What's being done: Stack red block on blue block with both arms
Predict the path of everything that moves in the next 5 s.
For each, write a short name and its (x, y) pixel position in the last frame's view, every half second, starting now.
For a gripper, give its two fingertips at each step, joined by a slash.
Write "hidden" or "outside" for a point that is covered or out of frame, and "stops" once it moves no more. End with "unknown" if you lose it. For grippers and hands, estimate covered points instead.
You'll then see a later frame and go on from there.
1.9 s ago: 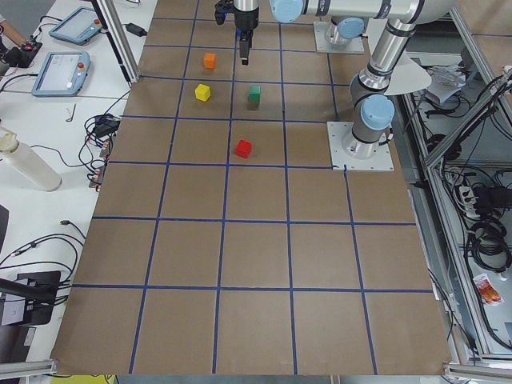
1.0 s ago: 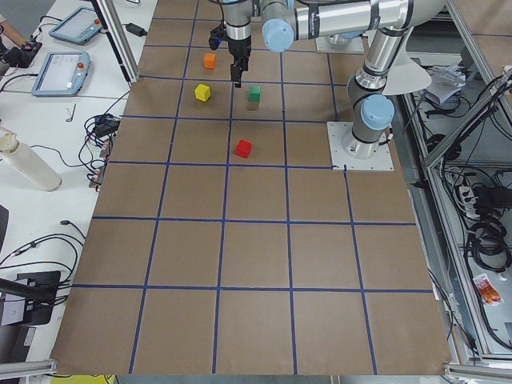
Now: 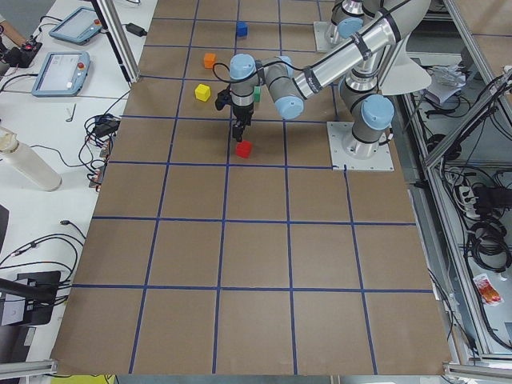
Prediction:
red block: (243, 149) (243, 149) (243, 148) (243, 147) (242, 133) (241, 99) (243, 83) (242, 76) (238, 75) (234, 76) (230, 78)
robot's left gripper: (240, 142)/(248, 126) (239, 149)/(247, 134) (241, 154)/(248, 139) (239, 156)/(245, 145) (237, 142)/(241, 133) (238, 105)/(240, 97) (243, 87)/(244, 79) (238, 82)/(239, 74) (235, 80)/(235, 72) (232, 80)/(233, 72) (226, 81)/(227, 67)

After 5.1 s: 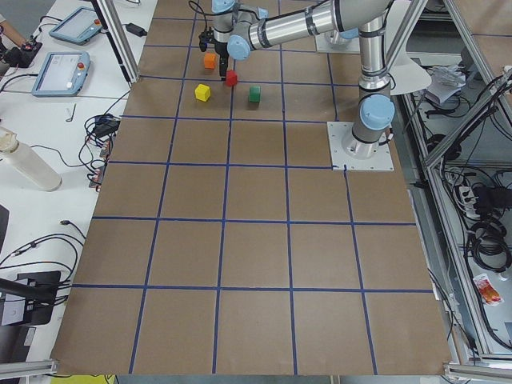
red block: (230, 78) (230, 78) (230, 78) (230, 78) (230, 78) (230, 78) (230, 78) (230, 79) (230, 79) (231, 57) (231, 25)
robot's left gripper: (224, 81)/(226, 67) (223, 83)/(227, 67) (231, 76)/(236, 60) (233, 74)/(238, 58) (234, 72)/(239, 56) (236, 68)/(240, 52) (237, 68)/(242, 52) (238, 68)/(242, 52) (239, 64)/(243, 48) stops
robot's right gripper: outside outside (246, 1)/outside (235, 15)/(235, 4) (235, 39)/(229, 28) (235, 58)/(228, 47) (234, 72)/(226, 61) (236, 79)/(228, 69) (237, 81)/(231, 74) (236, 72)/(232, 66) (234, 29)/(233, 24)

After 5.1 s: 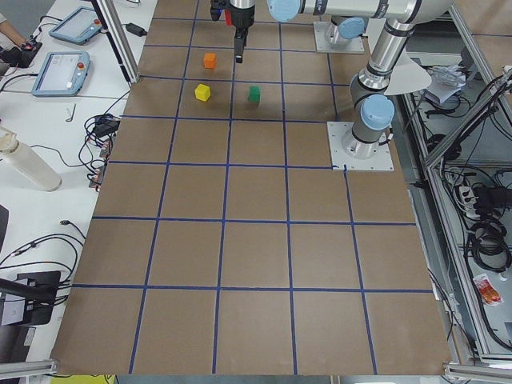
robot's right gripper: (235, 19)/(234, 14) (241, 1)/outside (243, 6)/(241, 0) (243, 13)/(240, 8) (247, 19)/(245, 14) (247, 20)/(244, 15) (247, 20)/(244, 15) (247, 20)/(243, 12) (243, 8)/outside outside outside

